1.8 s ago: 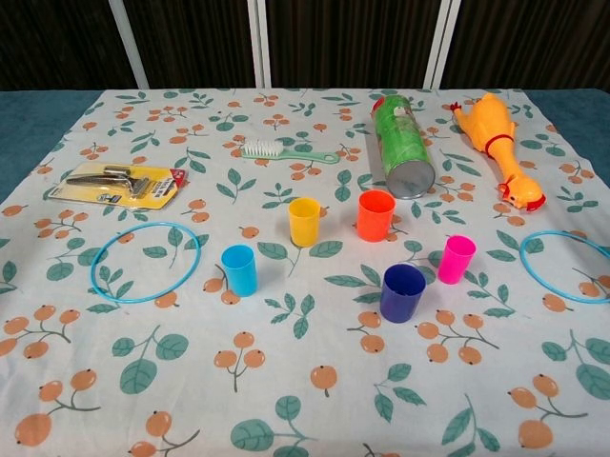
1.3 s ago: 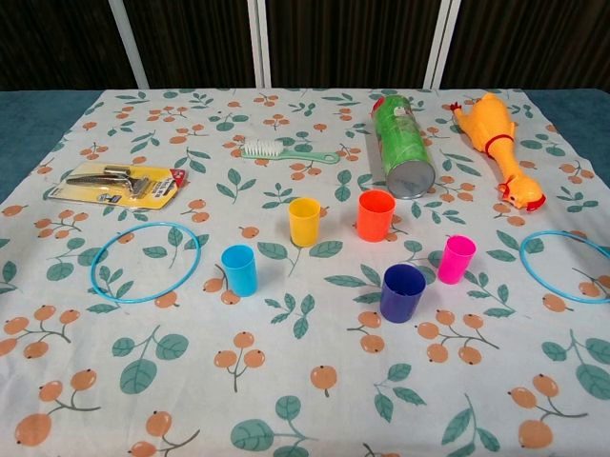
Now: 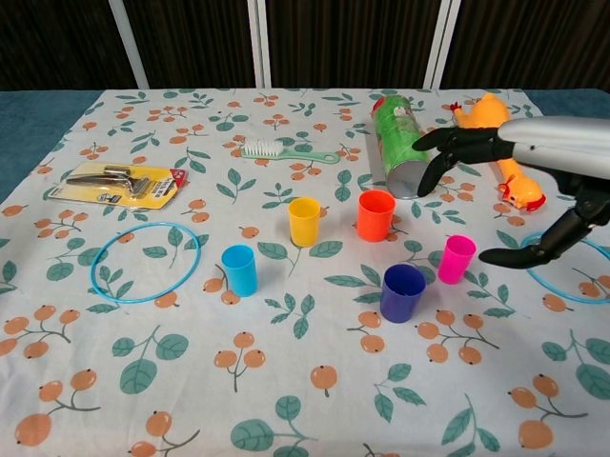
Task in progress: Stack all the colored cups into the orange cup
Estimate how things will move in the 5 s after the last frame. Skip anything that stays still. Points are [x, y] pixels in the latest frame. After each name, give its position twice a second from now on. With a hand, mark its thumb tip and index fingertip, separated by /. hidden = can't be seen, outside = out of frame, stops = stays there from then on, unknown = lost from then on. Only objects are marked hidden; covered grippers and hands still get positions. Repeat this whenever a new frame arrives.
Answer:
dark blue cup: [402, 292] [402, 292] [402, 292] [402, 292] [402, 292] [405, 295] [399, 269] [391, 210] [384, 187] [380, 199] [375, 213]
right robot hand: [480, 256]/[421, 195] [434, 290]/[380, 233] [418, 303]/[371, 250] [419, 303]/[380, 260] [425, 308]/[389, 268] [420, 308]/[390, 276] [412, 282]/[385, 250] [403, 220]/[378, 191] [395, 194]/[372, 169] [393, 205]/[369, 183] [417, 183]/[376, 114]

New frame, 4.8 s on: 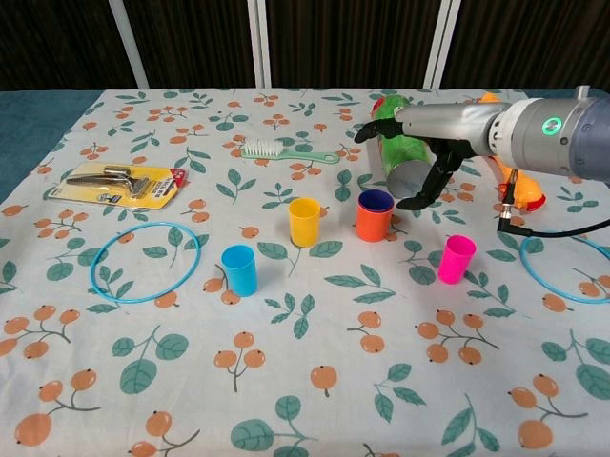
yellow cup: [304, 222] [304, 222] [304, 222] [304, 222] [304, 222] [304, 222] [304, 222] [304, 222] [306, 223] [325, 194] [379, 166]
left robot hand: outside outside outside outside [179, 180]/[228, 117] [266, 209]/[308, 156] [290, 224]/[320, 181] [293, 224]/[314, 196] [298, 224]/[315, 201] [316, 196]/[333, 172] [371, 168]/[384, 140]
right robot hand: [398, 205]/[356, 141] [446, 149]/[404, 74] outside outside outside outside outside outside outside outside outside

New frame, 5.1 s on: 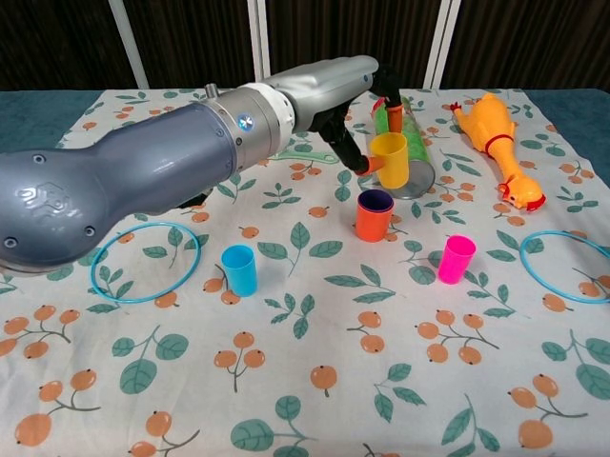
yellow cup: [390, 160] [382, 180] [376, 206] [375, 211] stops
left robot hand: [382, 163]/[395, 133] [375, 182]/[389, 155] [356, 209]/[391, 135] [341, 166]/[373, 93] [242, 149]/[279, 86] [130, 228]/[183, 170] [191, 267]/[235, 221] [234, 270]/[265, 241] [240, 272]/[270, 245] [234, 277]/[264, 250] [230, 274]/[257, 248]

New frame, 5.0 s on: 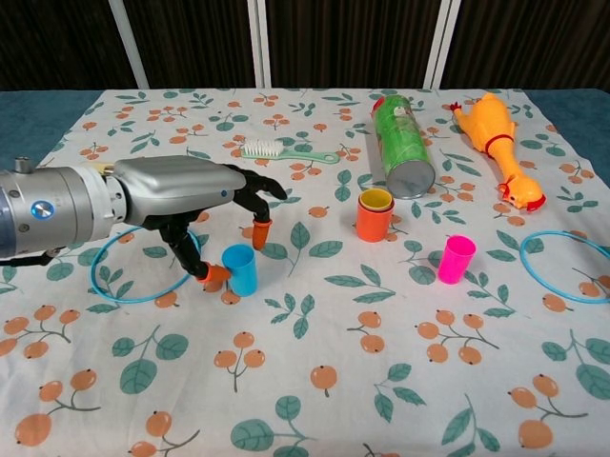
light blue cup: [240, 269] [244, 254] [284, 201] [361, 138] [385, 159] [370, 171] [369, 182] [374, 206] [374, 211] stops
left robot hand: [230, 274]/[257, 248] [237, 257]/[260, 237] [278, 202]/[297, 180] [358, 139]/[371, 113] [384, 159]/[396, 135] [370, 171]/[381, 148] [367, 183]/[378, 160] [355, 171]/[384, 110] [250, 110]/[287, 24] outside outside
right robot hand: outside outside outside outside outside outside outside outside outside [608, 214]/[600, 136] [552, 240]/[527, 166]

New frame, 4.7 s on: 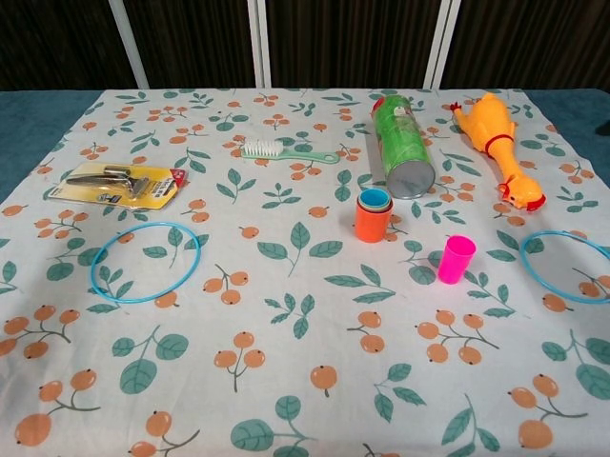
pink cup: [457, 259] [457, 259] [457, 259] [457, 259] [457, 259] [457, 259] [457, 259] [459, 259] [461, 254] [445, 202] [410, 172]
right robot hand: [608, 214]/[600, 136] [514, 257]/[478, 185] [471, 269]/[433, 214] [474, 265]/[448, 228] [473, 264]/[452, 233] [462, 262]/[445, 234] [456, 262]/[443, 238] [458, 263]/[447, 240] [461, 258]/[451, 236] [443, 205]/[434, 184] [407, 173]/[399, 153]

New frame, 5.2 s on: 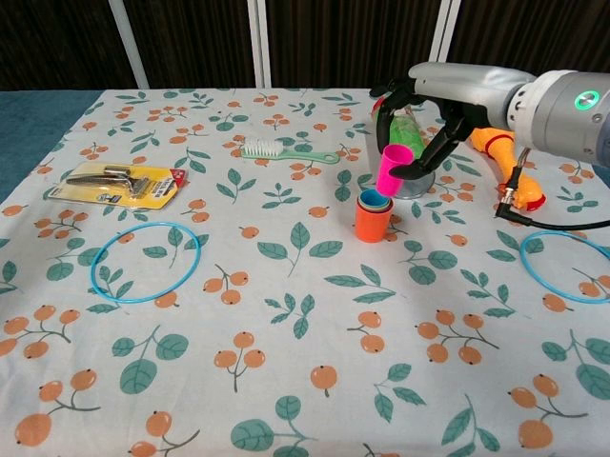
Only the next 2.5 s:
pink cup: [394, 170] [384, 180] [379, 195] [374, 212] stops
right robot hand: [390, 171]/[382, 152] [380, 181]/[372, 163] [384, 186]/[369, 146] [459, 160]/[432, 71] [556, 121]/[529, 8] outside

